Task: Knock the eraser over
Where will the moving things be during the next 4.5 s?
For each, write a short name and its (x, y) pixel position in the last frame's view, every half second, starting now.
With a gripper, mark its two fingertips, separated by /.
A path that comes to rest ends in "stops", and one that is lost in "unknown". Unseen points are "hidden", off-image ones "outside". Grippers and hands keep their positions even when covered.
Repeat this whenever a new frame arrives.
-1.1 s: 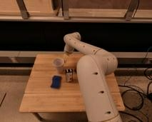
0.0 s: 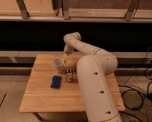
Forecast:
robot gripper: (65, 62)/(66, 62) (65, 62)/(66, 61) (66, 61)/(67, 60) (65, 60)/(66, 59) (61, 58)/(62, 58) (58, 61)/(60, 60) (59, 67)/(60, 67) (61, 73)/(63, 72) (65, 77)/(66, 76) (67, 80)/(68, 79)

